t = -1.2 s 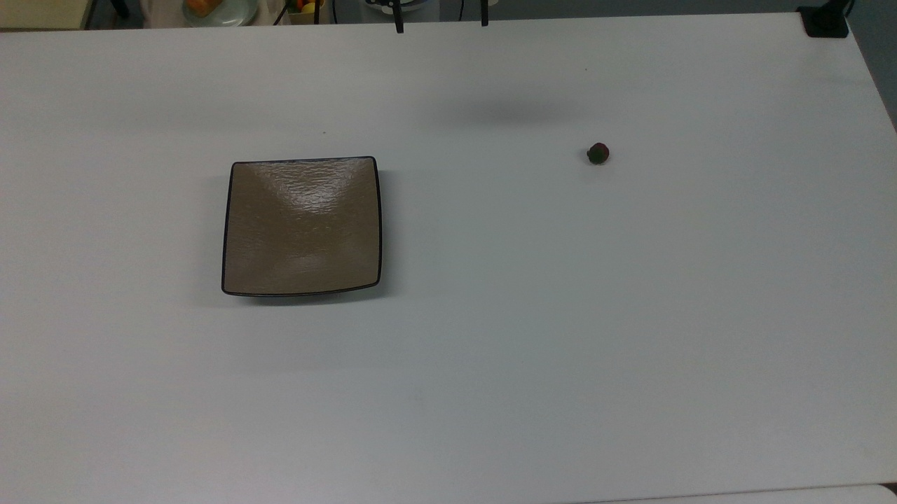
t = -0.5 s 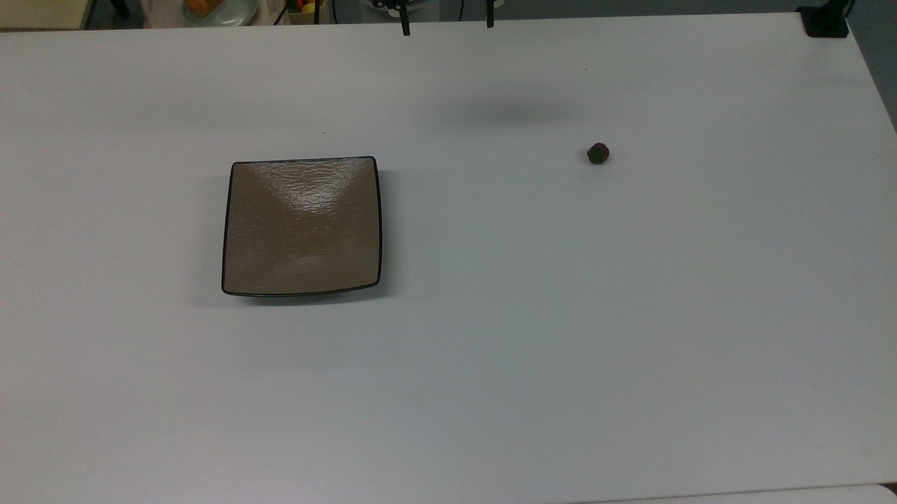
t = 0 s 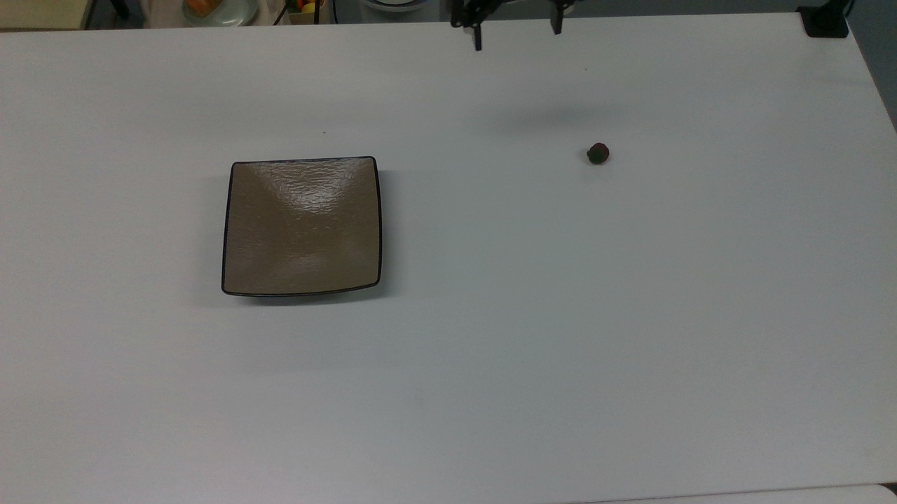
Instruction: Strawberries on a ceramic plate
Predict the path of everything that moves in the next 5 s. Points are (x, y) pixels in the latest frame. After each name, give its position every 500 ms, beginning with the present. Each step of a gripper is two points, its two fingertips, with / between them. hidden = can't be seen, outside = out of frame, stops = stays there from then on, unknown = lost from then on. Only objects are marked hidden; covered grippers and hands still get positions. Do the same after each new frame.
red strawberry: (598, 153) (598, 153) (598, 153) (598, 153) (598, 153) (598, 153) (596, 156) (580, 130) (534, 71) (463, 61) (383, 88)
gripper: (482, 46)/(553, 31) (577, 26)/(644, 9) (600, 79)/(660, 64) (581, 127)/(634, 113) (573, 154)/(621, 139) (583, 160)/(608, 151) (587, 161)/(605, 154) (572, 139)/(593, 134) (518, 74)/(543, 69) (448, 61)/(475, 56) (370, 83)/(398, 78)

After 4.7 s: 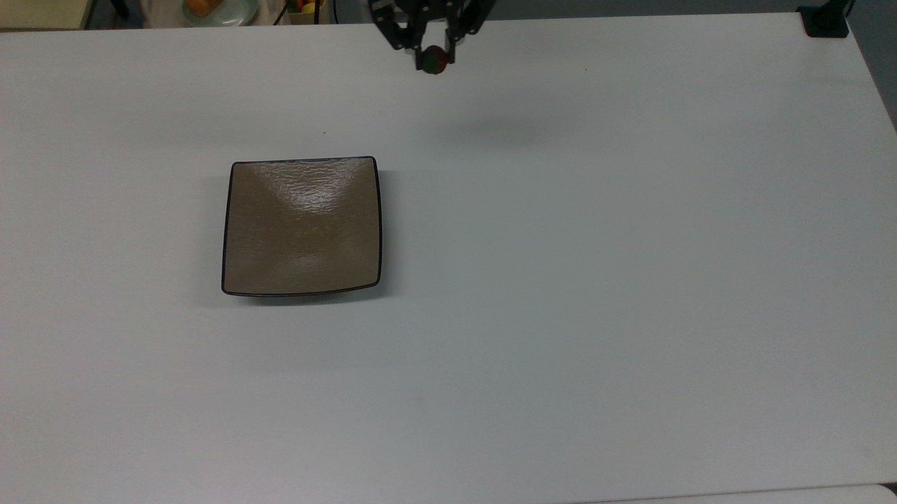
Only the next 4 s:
red strawberry: (435, 59) (352, 110) (307, 185) (300, 219) (310, 235) stops
gripper: (416, 66)/(443, 61) (337, 116)/(365, 112) (296, 185)/(322, 183) (290, 222)/(315, 220) (287, 233)/(323, 230) (269, 218)/(333, 214) (263, 110)/(335, 109) (308, 13)/(386, 11) (368, 25)/(445, 19)

